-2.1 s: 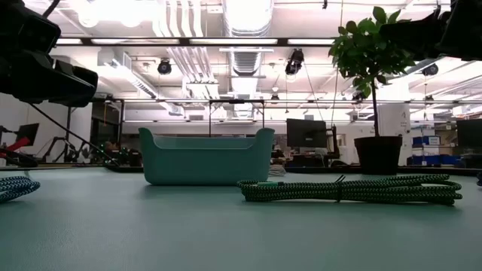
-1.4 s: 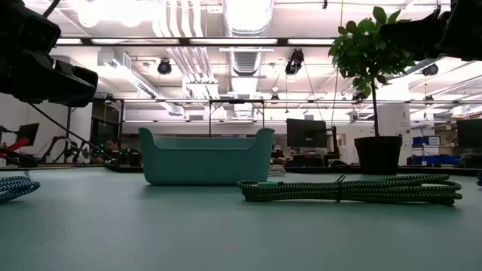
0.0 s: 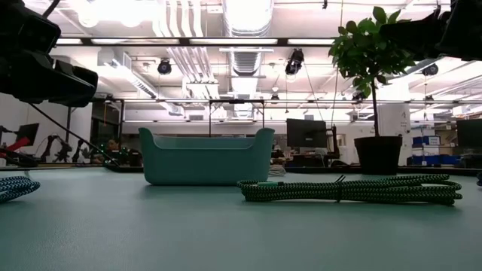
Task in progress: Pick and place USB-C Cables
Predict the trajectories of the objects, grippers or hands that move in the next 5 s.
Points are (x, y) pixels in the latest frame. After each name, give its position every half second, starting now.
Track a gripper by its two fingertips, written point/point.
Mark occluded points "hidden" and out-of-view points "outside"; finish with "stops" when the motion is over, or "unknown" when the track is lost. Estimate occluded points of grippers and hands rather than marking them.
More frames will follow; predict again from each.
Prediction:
left gripper: (84, 87)/(54, 86) (84, 87)/(54, 86) (79, 87)/(40, 84) (71, 62)/(26, 61) (68, 40)/(21, 38) (80, 22)/(23, 21) (94, 9)/(23, 11) outside outside outside outside

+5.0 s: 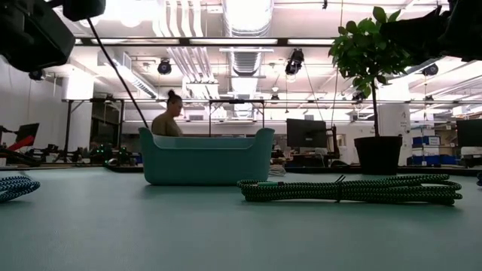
blue braided cable bundle: (14, 188) (14, 188) (14, 188) (11, 189) (9, 190) (8, 189) (22, 172) (71, 117) (120, 62) (163, 41) (199, 70)
left gripper: outside outside outside outside outside outside outside outside outside (196, 50)/(188, 49) (217, 73)/(211, 72)
right gripper: (380, 28)/(381, 32) (380, 28)/(381, 32) (380, 28)/(381, 32) (380, 28)/(381, 32) (380, 28)/(381, 32) (380, 28)/(381, 32) (380, 28)/(381, 32) (381, 27)/(381, 31) (381, 26)/(382, 31) (384, 20)/(385, 23) (392, 6)/(394, 7)

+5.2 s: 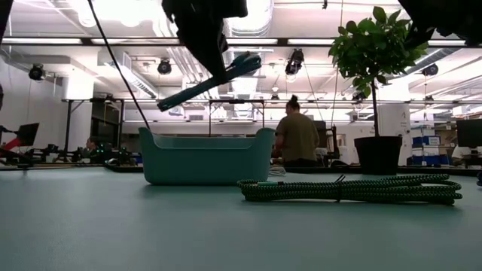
blue braided cable bundle: (213, 82) (216, 98) (212, 112) (212, 121) (213, 131) (214, 140) stops
left gripper: (225, 82)/(220, 81) (227, 98)/(222, 97) (224, 111)/(220, 111) (224, 122)/(219, 121) (223, 132)/(218, 132) (222, 143)/(217, 142) stops
right gripper: (395, 0)/(397, 0) (391, 0)/(392, 2) (387, 8)/(388, 12) stops

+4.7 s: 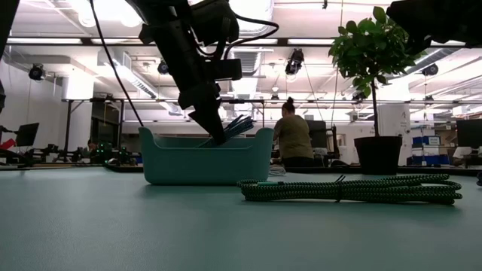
left gripper: (224, 144)/(219, 143) (224, 144)/(219, 143) (224, 144)/(219, 143) (224, 144)/(219, 143) (224, 144)/(220, 143) (224, 144)/(222, 142) (224, 144)/(223, 142) (236, 93)/(236, 90) (249, 42)/(250, 39) (235, 17)/(236, 16) (204, 8)/(205, 11)

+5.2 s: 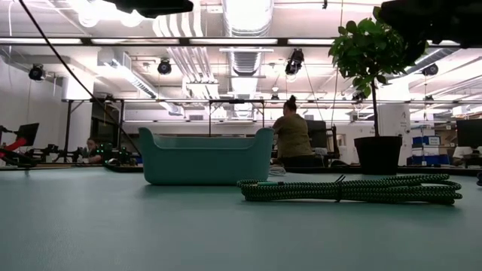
left gripper: (191, 5)/(192, 9) (191, 12)/(191, 17) (190, 14)/(189, 19) (188, 19)/(187, 24) (179, 23)/(178, 28) (166, 25)/(165, 29) (152, 26)/(151, 31) stops
right gripper: (381, 5)/(379, 16) (357, 17)/(355, 27) (316, 47)/(317, 55) (288, 44)/(290, 50) (274, 56)/(275, 60) (266, 85)/(269, 87) (259, 114)/(262, 114) (264, 147)/(267, 145) (264, 153)/(267, 151) (264, 164)/(267, 161) (264, 175)/(267, 173)

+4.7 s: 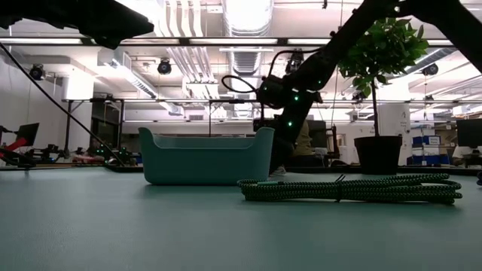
white cable bundle with red strap: (268, 171) (268, 171) (265, 160) (251, 105) (262, 70) (273, 34) (278, 30) (287, 18) (292, 17) (299, 11) (299, 11)
left gripper: (153, 26)/(152, 31) (153, 26)/(152, 31) (154, 23)/(153, 28) (153, 6)/(157, 17) (163, 4)/(166, 14) (172, 2)/(176, 10) (177, 1)/(181, 8) (185, 0)/(188, 3) (197, 2)/(200, 7) stops
right gripper: (264, 175)/(267, 172) (264, 175)/(267, 173) (263, 162)/(265, 160) (252, 108)/(255, 106) (262, 74)/(264, 71) (271, 40)/(273, 35) (277, 36)/(278, 32) (286, 23)/(287, 18) (291, 24)/(293, 19) (297, 14)/(299, 9) (297, 15)/(299, 11)

